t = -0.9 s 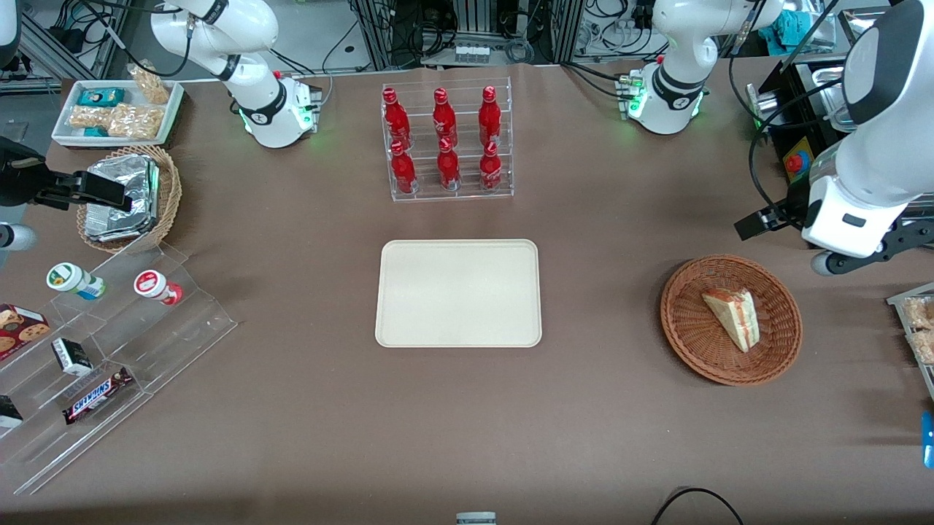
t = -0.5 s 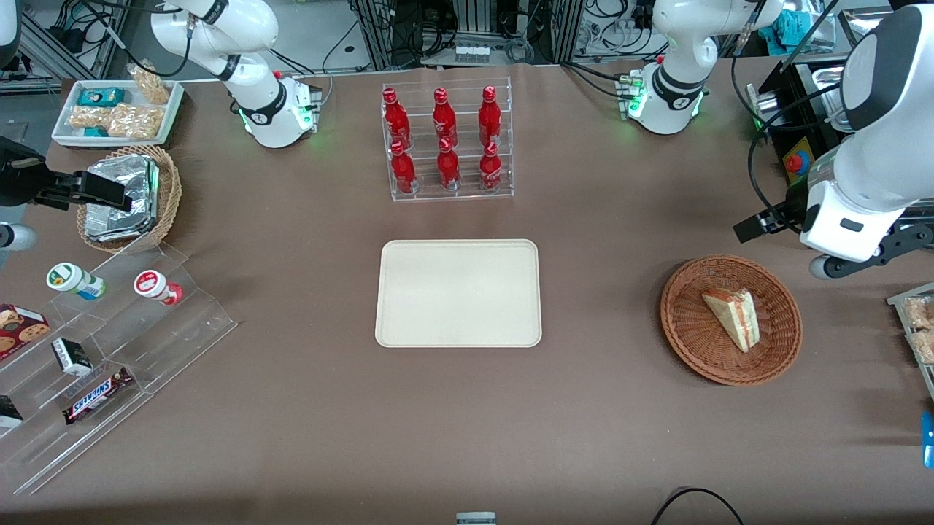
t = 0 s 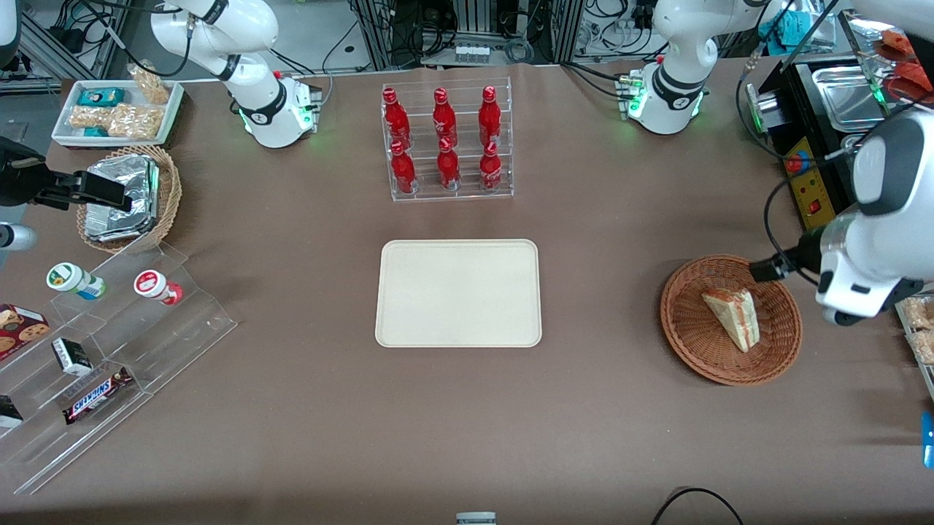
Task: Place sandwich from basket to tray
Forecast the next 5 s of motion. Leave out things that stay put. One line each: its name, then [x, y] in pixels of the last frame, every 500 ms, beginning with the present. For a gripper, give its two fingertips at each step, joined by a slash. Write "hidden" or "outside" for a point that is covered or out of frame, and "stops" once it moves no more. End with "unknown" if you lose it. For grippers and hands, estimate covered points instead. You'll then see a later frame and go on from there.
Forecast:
triangular sandwich: [736, 316] [736, 316] [736, 316] [736, 316] [736, 316] [736, 316] [736, 318] [738, 322] [713, 317] [637, 298] [569, 290]
gripper: [756, 268]/[801, 245] [735, 295]/[770, 273] [729, 294]/[759, 271] [731, 298]/[758, 272] [726, 300]/[754, 274] [722, 308]/[749, 282] [718, 309]/[740, 285] [724, 302]/[730, 296] [714, 301]/[719, 296] [630, 273]/[636, 271] [527, 239]/[534, 239]

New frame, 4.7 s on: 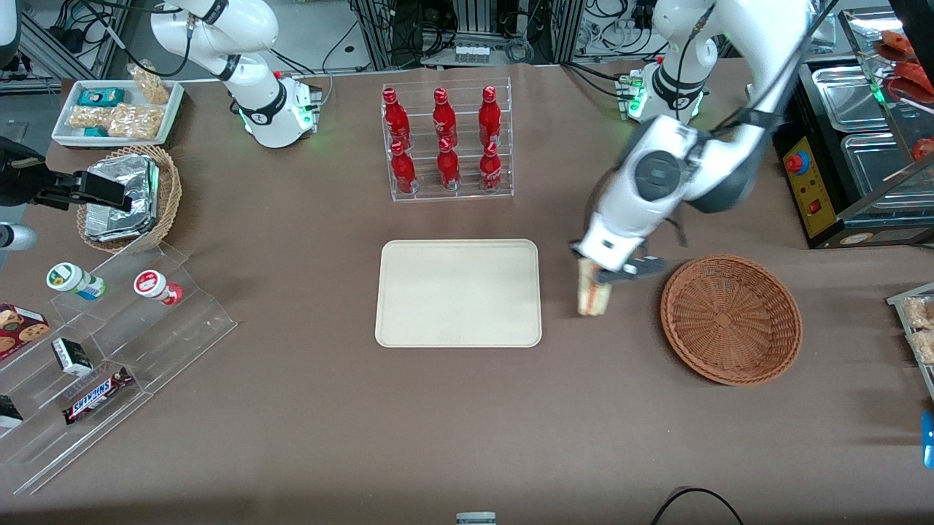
triangular sandwich: [593, 287] [550, 292] [508, 296] [467, 300] stops
gripper: [586, 256]/[593, 255] [502, 239]/[509, 239] [482, 270]/[488, 269] [463, 276]/[470, 275] [450, 280]/[478, 273] [447, 293]/[486, 283] [521, 313]/[564, 296] [653, 252]/[705, 239] [769, 234]/[825, 222] [780, 233]/[836, 220] [786, 229]/[841, 215]

